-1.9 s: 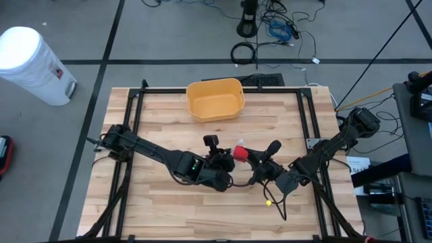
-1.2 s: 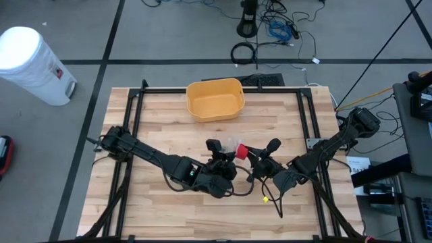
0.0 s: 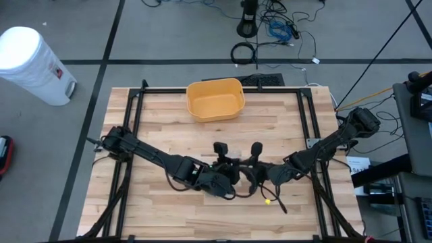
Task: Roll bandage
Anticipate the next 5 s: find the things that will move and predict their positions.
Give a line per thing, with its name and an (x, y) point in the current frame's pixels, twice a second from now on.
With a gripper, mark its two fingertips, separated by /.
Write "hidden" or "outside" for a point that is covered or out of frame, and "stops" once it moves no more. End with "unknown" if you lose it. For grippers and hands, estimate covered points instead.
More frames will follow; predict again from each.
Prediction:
red bandage roll: hidden hidden hidden (233, 161) (233, 161) (234, 160) (234, 159) (234, 158) (234, 173) (220, 191) (218, 196)
clear zip bag: (227, 158) (226, 159) (225, 158) (224, 157) (225, 157) (226, 158) (227, 158) (228, 157) (229, 169) (221, 187) (219, 193)
robot's left gripper: (241, 158)/(241, 158) (238, 159)/(238, 159) (240, 165)/(240, 165) (239, 166)/(239, 166) (238, 169)/(238, 169) (240, 167)/(240, 167) (238, 165)/(238, 165) (237, 163)/(237, 163) (233, 169)/(233, 169) (218, 189)/(218, 189) (218, 190)/(218, 190)
robot's right gripper: (233, 164)/(233, 162) (232, 163)/(232, 162) (231, 167)/(231, 165) (232, 162)/(233, 155) (234, 159)/(237, 151) (233, 160)/(238, 149) (234, 162)/(236, 148) (238, 165)/(238, 146) (260, 184)/(252, 165) (252, 189)/(244, 172) (243, 195)/(237, 180)

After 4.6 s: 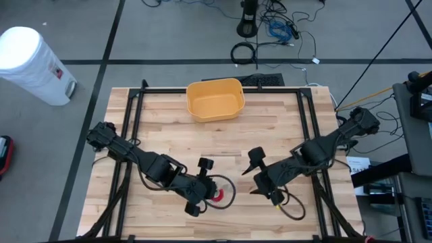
red bandage roll: (217, 194) (219, 196) (219, 196) (219, 196) hidden hidden (224, 193) (227, 196) stops
clear zip bag: (219, 191) (219, 193) (219, 194) (219, 194) (218, 193) (219, 193) (222, 195) (224, 198) stops
robot's left gripper: (217, 189)/(217, 189) (218, 191)/(218, 191) (218, 195)/(218, 195) (218, 194)/(218, 194) (223, 188)/(222, 191) (221, 186)/(219, 198) (207, 194)/(208, 207) (199, 196)/(204, 207) (198, 200)/(202, 208) (220, 214)/(222, 222) (192, 205)/(196, 212)
robot's right gripper: (251, 191)/(243, 174) (241, 196)/(235, 181) (237, 199)/(230, 184) (230, 196)/(225, 187) (228, 194)/(227, 193) (229, 190)/(229, 190) (237, 188)/(237, 188) (239, 190)/(239, 190) stops

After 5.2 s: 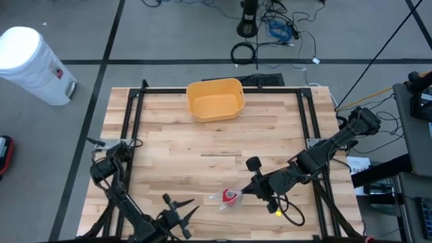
robot's left gripper: (194, 201)/(197, 207) (219, 220)/(221, 230) (218, 212)/(221, 221) (209, 191)/(210, 200) (207, 193)/(208, 201) (210, 194)/(211, 203) (211, 193)/(212, 201) (212, 196)/(212, 200) (212, 197)/(212, 198) (211, 193)/(211, 193) (210, 193)/(210, 193)
robot's right gripper: (241, 191)/(241, 191) (242, 192)/(242, 192) (242, 192)/(242, 192) (243, 193)/(243, 193) (241, 190)/(241, 190) (241, 190)/(241, 190) (241, 190)/(241, 190) (241, 190)/(241, 190) (241, 190)/(241, 190) (241, 191)/(240, 188) (239, 194)/(236, 184)

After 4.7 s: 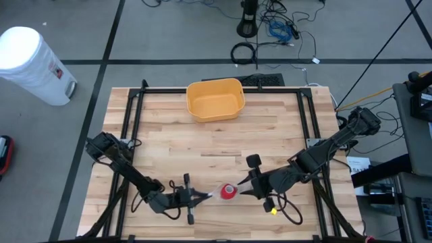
robot's right gripper: (240, 192)/(238, 185) (231, 200)/(227, 189) (218, 200)/(215, 187) (209, 200)/(206, 188) (209, 194)/(208, 187) (209, 191)/(209, 190) (209, 191)/(209, 190) (209, 191)/(209, 190) (209, 191)/(209, 190) (212, 189)/(212, 188) (215, 189)/(215, 188)

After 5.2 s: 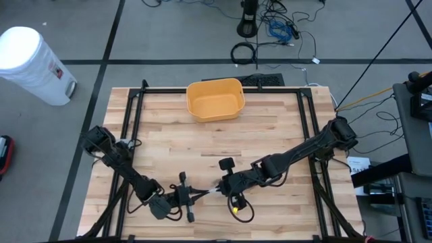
red bandage roll: hidden hidden hidden (228, 197) (226, 203) (229, 205) (229, 205) (229, 205) (229, 188) (229, 160) (229, 132)
clear zip bag: (226, 190) (227, 192) (227, 194) (227, 197) (226, 203) (227, 205) (227, 205) (227, 205) (226, 187) (225, 158) (224, 129)
gray bandage roll: hidden hidden hidden (221, 201) (216, 201) (218, 202) (218, 202) (218, 202) (217, 187) (216, 161) (216, 135)
robot's left gripper: (208, 193)/(208, 193) (207, 198)/(207, 198) (206, 201)/(206, 201) (203, 200)/(203, 200) (203, 200)/(203, 200) (203, 199)/(203, 199) (203, 199)/(203, 199) (203, 199)/(203, 199) (207, 196)/(207, 196) (214, 168)/(214, 168) (201, 114)/(201, 114)
robot's right gripper: (217, 189)/(217, 188) (227, 193)/(227, 192) (240, 192)/(240, 191) (256, 187)/(256, 186) (264, 194)/(261, 186) (258, 210)/(254, 196) (249, 217)/(247, 202) (247, 212)/(246, 204) (246, 207)/(246, 206) (248, 175)/(248, 174) (247, 126)/(247, 126)

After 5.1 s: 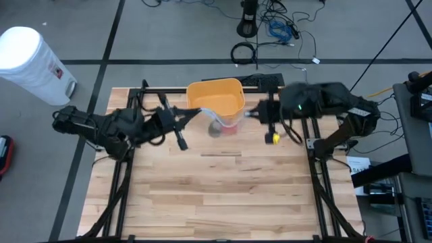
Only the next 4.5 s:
red bandage roll: (229, 127) (231, 105) (224, 102) (225, 101) (228, 98) (227, 101) (228, 104) stops
clear zip bag: (223, 123) (222, 101) (218, 96) (218, 97) (220, 95) (220, 96) (222, 104) (226, 107) stops
gray bandage roll: (215, 130) (219, 109) (213, 104) (215, 105) (219, 103) (219, 104) (219, 106) stops
robot's left gripper: (202, 110)/(202, 110) (201, 81)/(201, 81) (198, 78)/(198, 78) (199, 83)/(199, 83) (198, 82)/(198, 82) (195, 80)/(199, 85) (192, 95)/(196, 102) (198, 131)/(201, 139) (195, 149)/(195, 149) (191, 145)/(191, 146)
robot's right gripper: (245, 117)/(245, 117) (242, 81)/(242, 81) (231, 82)/(231, 82) (231, 85)/(231, 85) (234, 81)/(235, 80) (235, 83)/(237, 78) (239, 98)/(241, 91) (250, 144)/(250, 137) (254, 151)/(255, 143) (258, 154)/(258, 154)

